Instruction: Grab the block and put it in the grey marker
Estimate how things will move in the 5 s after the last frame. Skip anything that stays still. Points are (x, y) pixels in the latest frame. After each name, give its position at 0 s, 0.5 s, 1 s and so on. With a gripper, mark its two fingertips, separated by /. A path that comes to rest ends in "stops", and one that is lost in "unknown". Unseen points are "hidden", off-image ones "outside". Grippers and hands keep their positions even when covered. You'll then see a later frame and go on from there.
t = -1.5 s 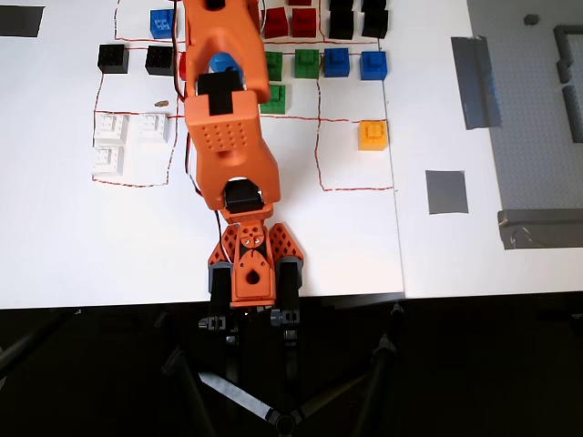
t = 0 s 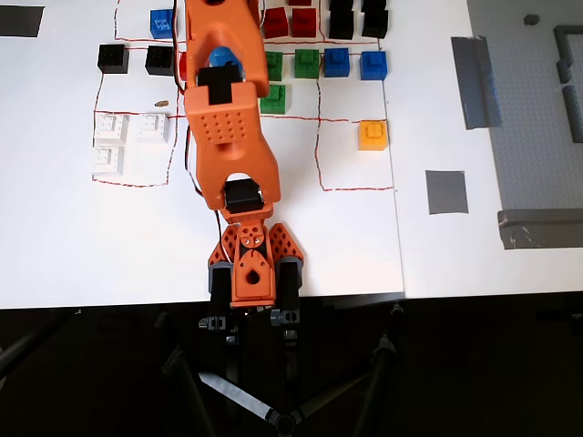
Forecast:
yellow block: (373, 135) (373, 135) (373, 135) (373, 135) (373, 135) hidden hidden hidden (371, 138) (392, 114) hidden
blue robot gripper: (235, 74)/(220, 75) (260, 70)/(246, 69) (338, 93)/(325, 83) (373, 134)/(358, 113) (370, 145)/(354, 121) (375, 150)/(358, 124) (381, 156)/(363, 127) (378, 156)/(363, 128) (369, 152)/(360, 128) (393, 126)/(379, 104) (437, 157)/(427, 134)

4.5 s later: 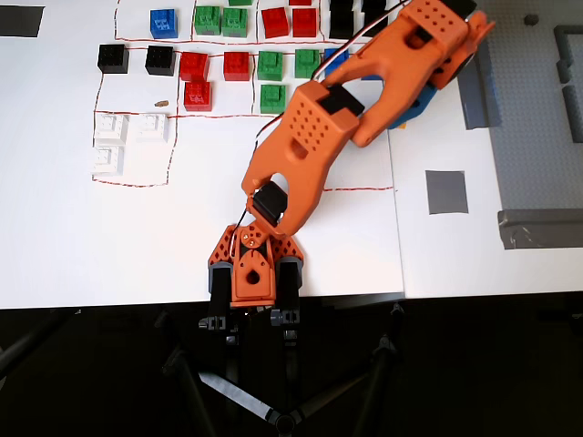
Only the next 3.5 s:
yellow block: (392, 114) hidden hidden hidden hidden hidden (443, 191) (443, 191)
blue robot gripper: (393, 126)/(379, 104) (437, 157)/(427, 134) (455, 196)/(447, 172) (447, 203)/(441, 180) (440, 208)/(436, 180) (435, 209)/(432, 179) (461, 188)/(454, 158) (375, 108)/(355, 91)

